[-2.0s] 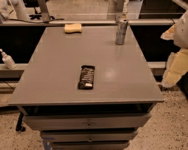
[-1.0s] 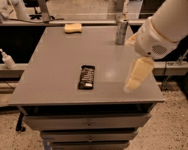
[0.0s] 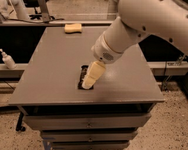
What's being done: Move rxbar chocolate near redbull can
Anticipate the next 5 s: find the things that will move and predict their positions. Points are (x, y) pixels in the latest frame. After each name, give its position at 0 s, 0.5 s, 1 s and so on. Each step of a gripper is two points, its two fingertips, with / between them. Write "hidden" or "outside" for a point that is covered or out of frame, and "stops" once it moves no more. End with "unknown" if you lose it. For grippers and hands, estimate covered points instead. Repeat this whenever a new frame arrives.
black rxbar chocolate bar: (87, 77) (87, 77) (86, 78) (86, 78) (86, 78) (87, 78) (87, 79) (98, 62) (102, 57) stops
robot gripper: (85, 87)/(92, 49) (81, 88)/(89, 54) (80, 86)/(87, 62) (81, 82)/(84, 67) (81, 81)/(84, 68) (82, 81)/(84, 69) (83, 81)/(85, 71) (108, 54)/(108, 50) (133, 25)/(133, 23) (136, 23)/(135, 21) (123, 35)/(123, 33)

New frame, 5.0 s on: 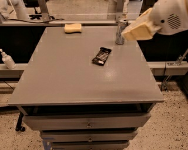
robot gripper: (123, 35)/(123, 33) (108, 53)/(121, 30) (106, 56)/(127, 24) (104, 56)/(128, 24) (99, 56)/(124, 30) (98, 58)/(120, 36) (96, 60)/(117, 40) (94, 61)/(114, 42) (91, 62)/(111, 44) (93, 59)/(105, 48) (96, 57)/(102, 51)

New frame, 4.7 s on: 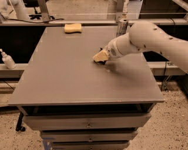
black rxbar chocolate bar: (102, 56) (103, 57) (107, 55) (113, 51) (117, 49) (120, 48) (120, 50) (120, 52) stops
robot gripper: (94, 58)/(103, 50) (96, 57)/(102, 51) (101, 54)/(105, 50) (107, 50)/(109, 48) (112, 45)/(113, 43) (115, 41)/(117, 39) (116, 39)/(117, 38) (118, 39)/(119, 37) (124, 40)/(124, 38) (130, 43)/(135, 37) (135, 53)/(155, 31)

